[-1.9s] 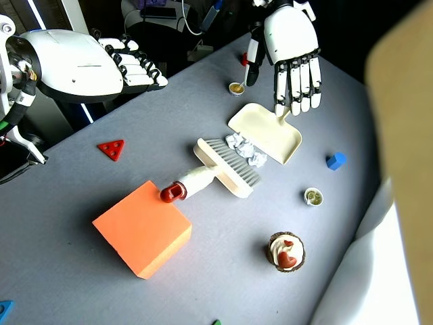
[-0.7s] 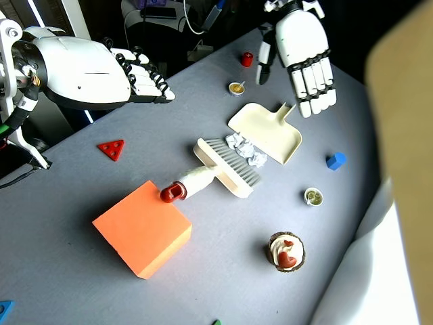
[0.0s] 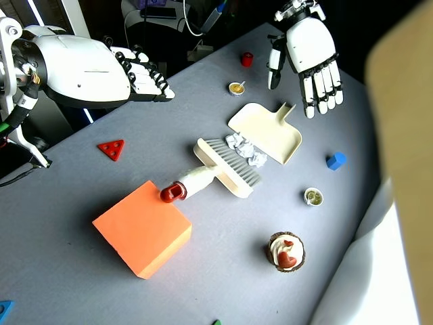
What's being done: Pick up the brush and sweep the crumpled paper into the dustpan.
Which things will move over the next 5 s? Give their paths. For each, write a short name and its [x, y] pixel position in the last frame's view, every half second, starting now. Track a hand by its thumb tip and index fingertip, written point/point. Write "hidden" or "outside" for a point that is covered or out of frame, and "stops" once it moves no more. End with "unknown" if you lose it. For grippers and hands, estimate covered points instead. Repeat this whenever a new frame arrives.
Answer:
cream dustpan: [267, 132] [267, 132] [267, 132] [267, 132] [263, 129] [259, 125] [255, 121] [257, 121] [262, 126] [263, 131] [265, 135]
left robot hand: [118, 81]/[147, 58] [119, 81]/[149, 58] [119, 81]/[148, 58] [119, 81]/[148, 58] [119, 81]/[149, 58] [119, 81]/[149, 57] [119, 81]/[150, 56] [131, 100]/[171, 76] [132, 131]/[200, 104] [154, 121]/[230, 87] [169, 124]/[242, 92]
right robot hand: [272, 88]/[310, 117] [271, 94]/[304, 119] [270, 98]/[301, 121] [267, 103]/[296, 125] [268, 103]/[291, 121] [270, 101]/[288, 115] [272, 100]/[284, 110] [274, 101]/[286, 110] [279, 104]/[292, 114] [281, 109]/[294, 118] [283, 112]/[296, 122]

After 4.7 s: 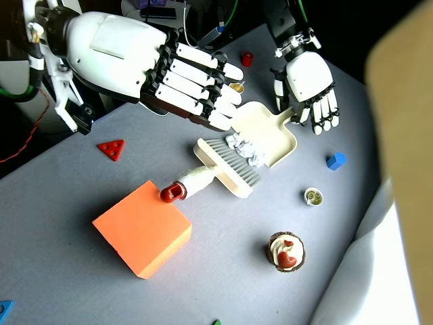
cream brush with red handle tip: [214, 173] [214, 173] [214, 173] [214, 173] [214, 173] [215, 173] [212, 165] [208, 160] [213, 149] [221, 136] [229, 127]
cream dustpan: [263, 133] [265, 136] [268, 139] [270, 142] [272, 143] [272, 140] [270, 139] [269, 139] [270, 138] [268, 137] [266, 135]
crumpled paper ball: [234, 141] [234, 141] [234, 141] [234, 141] [234, 141] [234, 140] [231, 133] [228, 129] hidden hidden hidden
crumpled paper ball: [245, 149] [245, 150] [245, 150] [245, 151] [245, 151] [245, 151] [242, 140] [240, 133] hidden hidden hidden
crumpled paper ball: [257, 159] [257, 160] [257, 162] [257, 163] [257, 164] [257, 164] [251, 152] [247, 145] [248, 150] stops
orange foam block: [143, 230] [143, 230] [143, 230] [143, 230] [143, 230] [143, 230] [139, 234] [136, 237] [138, 238] stops
left robot hand: [164, 112]/[242, 75] [172, 131]/[242, 103] [180, 150]/[243, 131] [188, 169]/[244, 158] [196, 176]/[255, 169] [203, 180]/[258, 182] [203, 183]/[239, 184] [201, 184]/[226, 181] [212, 177]/[237, 169] [227, 165]/[247, 152] [240, 151]/[254, 137]
right robot hand: [282, 110]/[294, 121] [284, 112]/[297, 123] [287, 114]/[300, 125] [289, 116]/[302, 127] [291, 117]/[304, 127] [292, 114]/[305, 124] [288, 112]/[301, 122] [287, 112]/[300, 122] [288, 111]/[301, 121] [287, 109]/[300, 119] [285, 108]/[298, 118]

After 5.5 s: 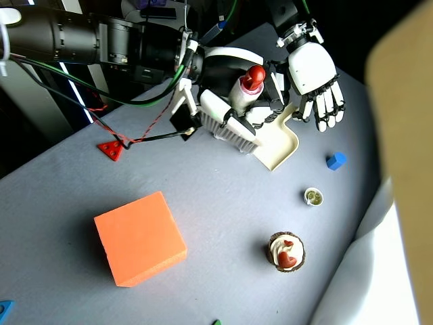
cream brush with red handle tip: [237, 117] [240, 121] [241, 125] [233, 125] [235, 131] [244, 120] [250, 115] [252, 117] [245, 124] [243, 129] [246, 131]
left robot hand: [254, 138]/[260, 123] [253, 144]/[263, 128] [252, 149]/[264, 133] [246, 152]/[260, 135] [248, 150]/[258, 137] [258, 135]/[267, 122] [262, 133]/[271, 120] [262, 137]/[273, 123] [254, 148]/[267, 133] [253, 155]/[266, 139] [257, 157]/[269, 141]

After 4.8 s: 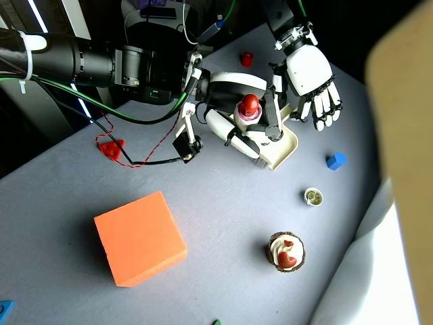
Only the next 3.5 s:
cream brush with red handle tip: [245, 131] [247, 131] [249, 131] [251, 131] [245, 146] [218, 175] [215, 178] [213, 180]
left robot hand: [257, 156]/[269, 141] [258, 158]/[271, 142] [259, 160]/[273, 144] [260, 162]/[275, 145] [254, 182]/[270, 163] [191, 195]/[249, 194] [213, 132]/[257, 129] [227, 95]/[262, 89]
right robot hand: [280, 108]/[293, 117] [280, 108]/[293, 117] [280, 108]/[293, 118] [280, 108]/[293, 118] [273, 112]/[311, 135] [277, 114]/[319, 135] [281, 110]/[327, 133] [283, 108]/[332, 133]

